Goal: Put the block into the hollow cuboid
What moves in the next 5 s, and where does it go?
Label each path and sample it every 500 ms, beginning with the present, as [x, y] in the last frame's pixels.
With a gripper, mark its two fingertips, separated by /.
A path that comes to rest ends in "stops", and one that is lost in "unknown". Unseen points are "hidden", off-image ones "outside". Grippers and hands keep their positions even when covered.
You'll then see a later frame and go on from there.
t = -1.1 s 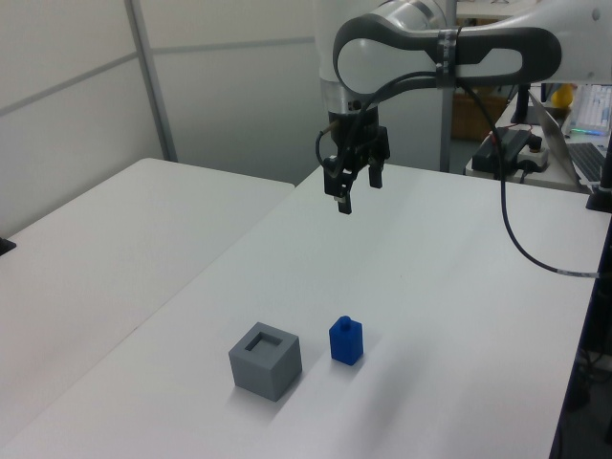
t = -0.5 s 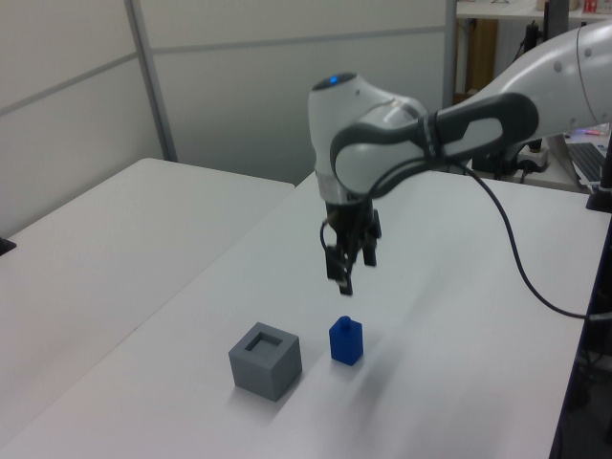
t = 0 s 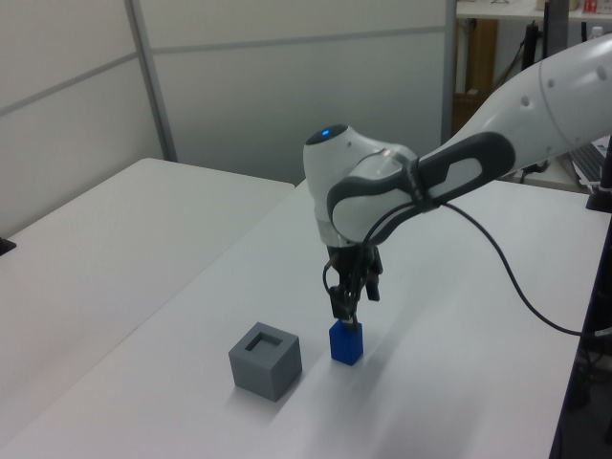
blue block: [346, 341] [346, 341] [339, 339] [321, 293] [274, 299] [265, 319] [263, 327] [265, 331] [265, 331] [265, 333] [267, 337]
gripper: [374, 302]/[354, 331] [361, 328]/[340, 358] [349, 329]/[337, 346] [333, 286]/[320, 302] [286, 290]/[272, 306] [276, 307]/[260, 324] [275, 317]/[257, 333] [276, 319]/[259, 336] [275, 319]/[260, 337] [279, 328]/[261, 345] [283, 328]/[258, 350]

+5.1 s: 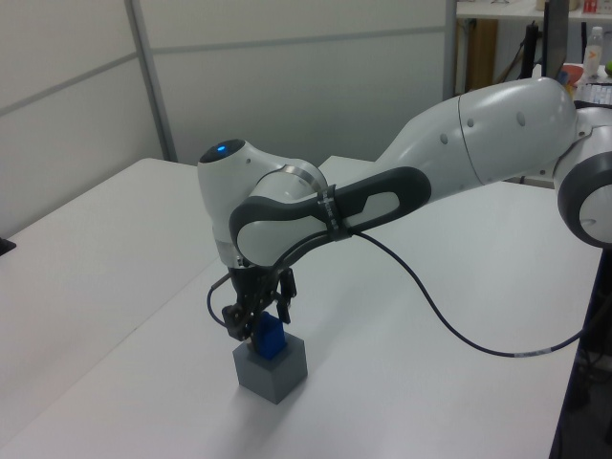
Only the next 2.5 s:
gripper: [284, 324]/[255, 349] [321, 234]/[286, 260] [388, 171]/[358, 195] [389, 180]/[359, 204] stops

